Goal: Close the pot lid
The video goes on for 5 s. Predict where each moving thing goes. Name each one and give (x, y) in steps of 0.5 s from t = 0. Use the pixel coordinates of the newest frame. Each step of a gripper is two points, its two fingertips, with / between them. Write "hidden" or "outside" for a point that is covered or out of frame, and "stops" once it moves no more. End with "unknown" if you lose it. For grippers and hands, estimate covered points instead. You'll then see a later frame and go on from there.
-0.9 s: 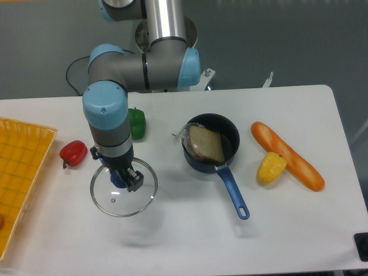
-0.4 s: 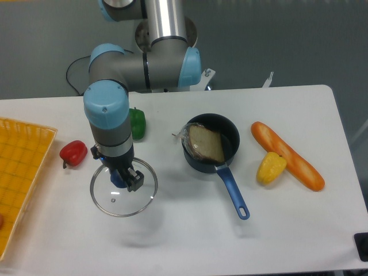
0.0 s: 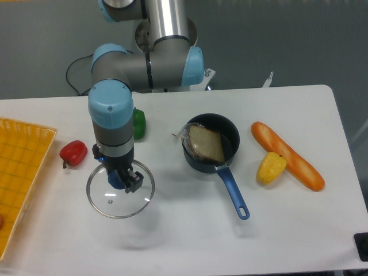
glass lid with blue knob: (120, 188) (120, 190) (127, 185) (137, 178) (152, 167) (163, 162) (173, 157) (185, 147) (195, 141) (199, 138) (198, 137)
gripper: (127, 190)/(113, 176) (128, 192)/(114, 177) (133, 190)/(120, 174) (148, 179)/(135, 163) (158, 170)/(144, 154) (177, 163)/(164, 148) (184, 159)/(172, 143) (195, 150)/(186, 133) (206, 145)/(199, 127) (209, 142)/(203, 125) (206, 142)/(201, 125)

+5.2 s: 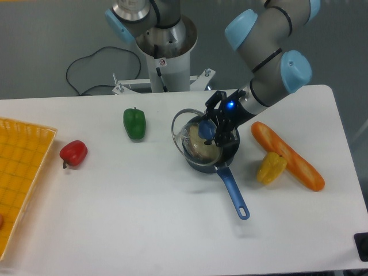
glass lid with blue knob: (197, 137) (200, 133) (203, 128) (203, 128) (202, 129) (202, 130) (202, 131) (204, 134) (205, 136) stops
gripper: (206, 141)/(201, 124) (208, 136)/(203, 119) (213, 131)/(208, 115) (212, 132)/(207, 115) (211, 134)/(207, 117) (212, 135)/(207, 117) (211, 136)/(206, 118) (211, 137)/(206, 119) (212, 138)/(207, 118) (212, 139)/(206, 117) (220, 145)/(212, 116)

